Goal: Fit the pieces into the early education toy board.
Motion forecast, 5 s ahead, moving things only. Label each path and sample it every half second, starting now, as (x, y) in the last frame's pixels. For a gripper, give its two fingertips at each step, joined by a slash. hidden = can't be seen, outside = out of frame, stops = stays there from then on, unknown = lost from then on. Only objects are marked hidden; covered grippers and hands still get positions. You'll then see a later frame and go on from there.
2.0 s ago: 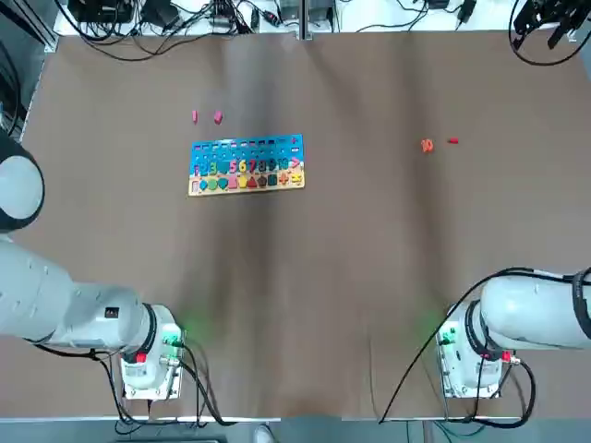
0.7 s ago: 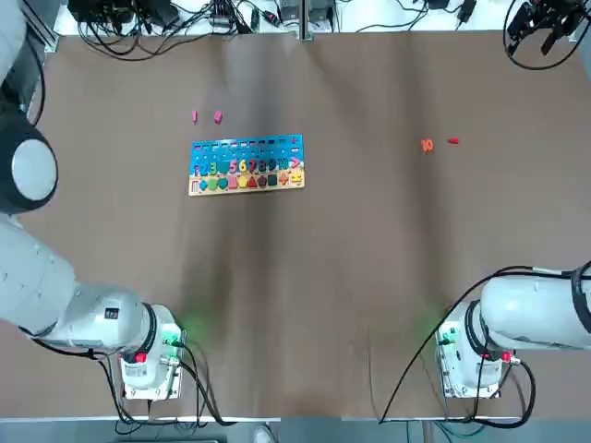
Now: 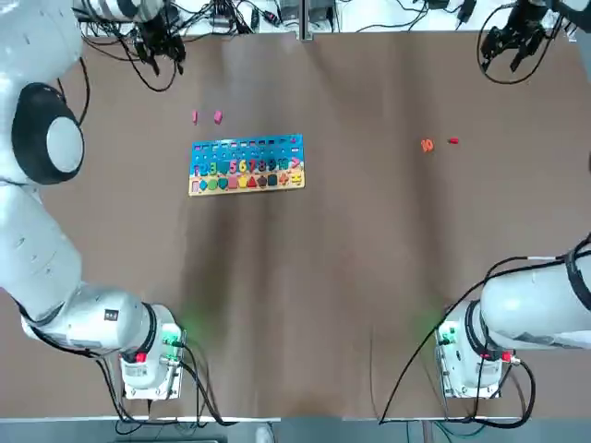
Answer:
blue number and shape board: (247, 164) (247, 164) (247, 164) (247, 164) (247, 164) (247, 164) (249, 164) (255, 163) (265, 162) (277, 161) (290, 159)
left gripper: (158, 75)/(182, 74) (165, 106)/(182, 106) (172, 137)/(181, 138) (178, 162)/(183, 162) (181, 167)/(186, 167) (184, 171)/(189, 171) (189, 170)/(194, 170) (195, 169)/(200, 169) (205, 168)/(209, 168) (217, 167)/(222, 167) (229, 165)/(234, 165)
right gripper: (483, 71)/(513, 71) (466, 84)/(493, 84) (448, 97)/(474, 97) (434, 114)/(459, 113) (428, 126)/(452, 124) (424, 137)/(445, 134) (423, 142)/(443, 139) (423, 144)/(441, 141) (422, 145)/(439, 143) stops

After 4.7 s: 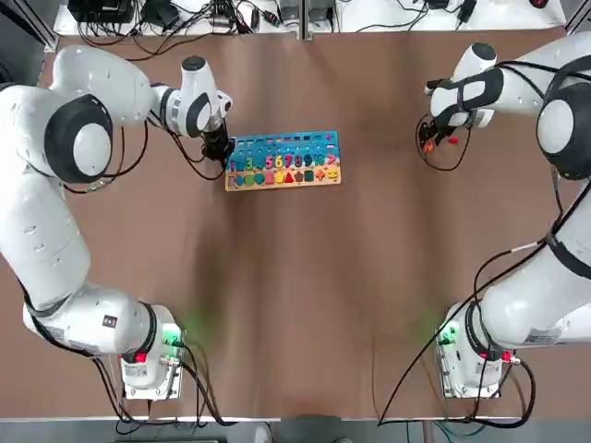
blue number and shape board: (283, 161) (294, 158) (302, 156) (310, 155) (317, 154) (321, 153) (326, 153) (331, 153) stops
orange number 10 piece: (428, 146) (428, 146) (428, 146) (428, 146) (429, 146) (431, 142) (429, 134) (422, 129) (407, 129) (394, 134) (383, 141)
left gripper: (223, 166)/(227, 166) (234, 164)/(239, 164) (242, 162)/(247, 162) (250, 160)/(255, 160) (256, 158)/(261, 158) (262, 158)/(266, 158) (267, 158)/(271, 158) (271, 159)/(276, 159) (274, 160)/(279, 160) (263, 146)/(268, 145) (243, 122)/(249, 120)
right gripper: (422, 146)/(437, 144) (422, 147)/(436, 145) (423, 147)/(436, 145) (424, 147)/(435, 146) (424, 148)/(435, 146) (426, 144)/(436, 142) (424, 135)/(435, 134) (415, 130)/(428, 129) (401, 130)/(414, 129) (388, 134)/(400, 134) (377, 142)/(389, 141)

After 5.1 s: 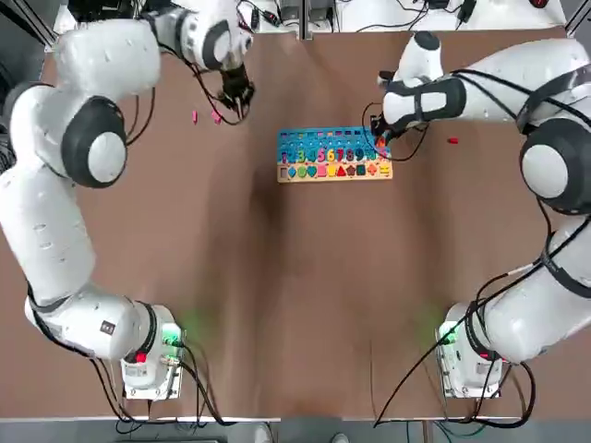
orange number 10 piece: (380, 142) (375, 148) (373, 151) stops
left gripper: (239, 117)/(245, 115) (203, 82)/(217, 78) (172, 75)/(190, 70) (174, 96)/(191, 92) (180, 111)/(197, 108) (183, 114)/(197, 111) (187, 120)/(199, 117) (189, 122)/(199, 119) stops
right gripper: (375, 143)/(387, 142) (369, 149)/(381, 148) (368, 152)/(380, 150) stops

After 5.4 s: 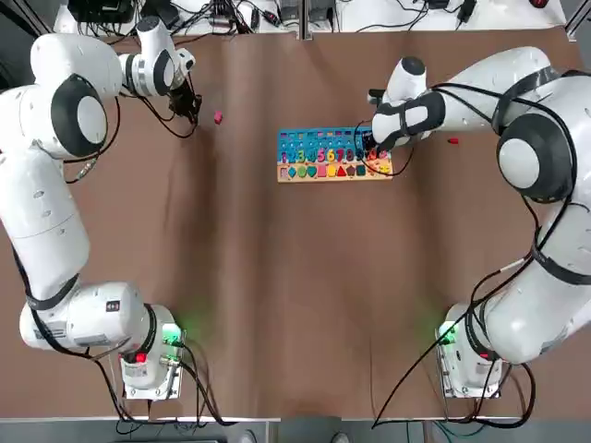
pink number 1 piece: (194, 118) (191, 112) (203, 114) (223, 121) (237, 132) (246, 136) (257, 146) (270, 150) (280, 143) (284, 145) (284, 151)
left gripper: (193, 124)/(197, 123) (189, 117)/(193, 116) (201, 118)/(205, 117) (221, 126)/(225, 126) (236, 138)/(241, 137) (245, 141)/(250, 141) (256, 151)/(261, 150) (269, 156)/(273, 155) (279, 149)/(283, 148) (282, 151)/(287, 150) (282, 156)/(287, 155)
right gripper: (366, 155)/(378, 153) (366, 155)/(378, 153) (365, 155)/(378, 154) (364, 154)/(378, 153) (364, 151)/(380, 150) (387, 126)/(405, 129) (417, 103)/(441, 111) (449, 93)/(477, 102) (469, 99)/(495, 107) (458, 115)/(482, 121) (452, 125)/(474, 129)

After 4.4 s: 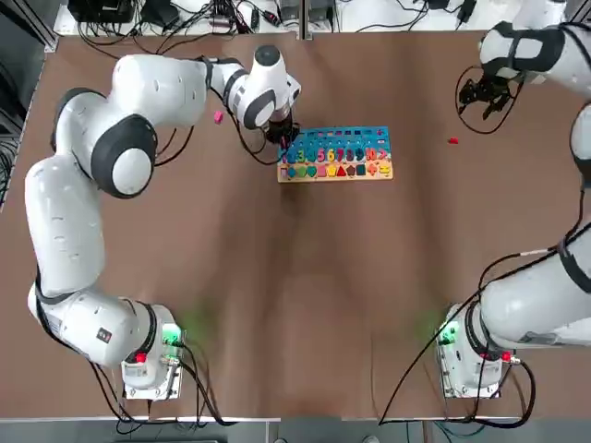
pink number 1 piece: (284, 144) (284, 150) (284, 154) stops
right gripper: (459, 113)/(484, 119) (453, 123)/(475, 128) (449, 131)/(470, 135) (447, 135)/(467, 138) (447, 137)/(464, 140) (448, 139)/(463, 141) stops

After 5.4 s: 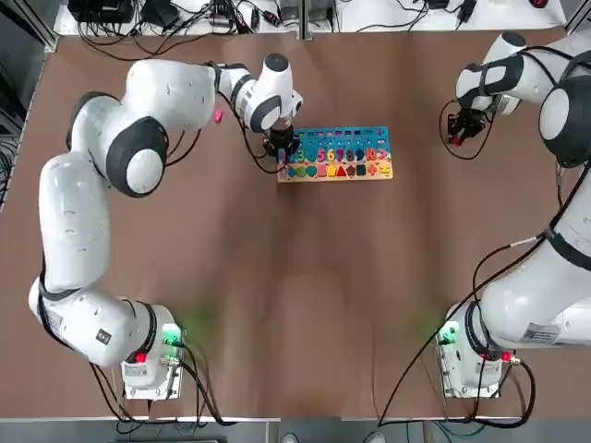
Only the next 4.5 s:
red minus sign piece: (454, 140) (453, 135) (443, 120) (419, 115) (402, 121) (393, 129) (385, 136) (383, 139) stops
left gripper: (277, 158)/(288, 157) (266, 139)/(278, 137) (243, 109)/(253, 107) (218, 94)/(229, 92) (213, 102)/(224, 101) (213, 109)/(223, 108) (212, 114)/(223, 113) stops
right gripper: (450, 142)/(460, 144) (448, 137)/(459, 138) (437, 121)/(447, 124) (414, 116)/(425, 119) (396, 122)/(407, 124) (387, 129)/(398, 131) (380, 137)/(391, 138) (378, 140)/(389, 142) stops

